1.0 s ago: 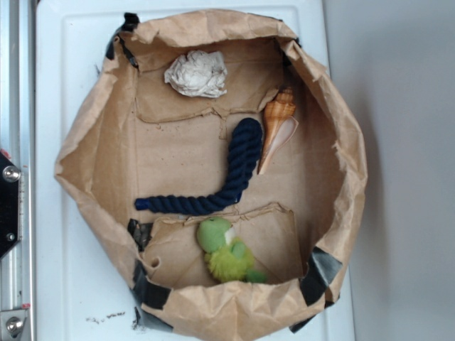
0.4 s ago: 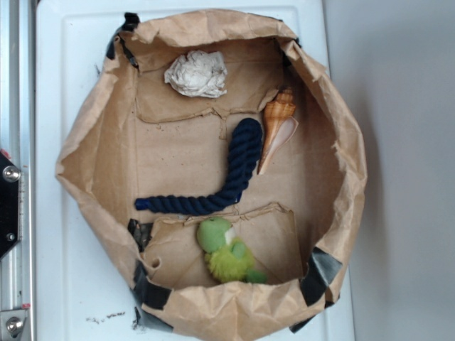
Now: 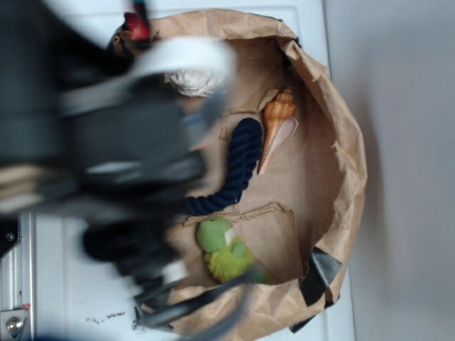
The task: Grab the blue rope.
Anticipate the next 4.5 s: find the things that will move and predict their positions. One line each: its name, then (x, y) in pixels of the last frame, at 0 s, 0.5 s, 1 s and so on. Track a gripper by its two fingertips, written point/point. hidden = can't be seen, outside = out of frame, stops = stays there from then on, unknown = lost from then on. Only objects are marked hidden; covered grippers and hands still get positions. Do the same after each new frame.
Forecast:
dark blue rope: (219, 179) (219, 179) (219, 179) (219, 179) (219, 179) (219, 179) (218, 180) (214, 180) (202, 179) (200, 183)
black robot gripper: (103, 167)/(164, 156) (219, 147)/(277, 143) (276, 138)/(332, 136) (247, 144)/(301, 137) (217, 151)/(270, 139) (196, 157)/(247, 141) (212, 159)/(256, 141) (224, 160)/(258, 148) (220, 158)/(242, 153) (206, 165)/(231, 159)

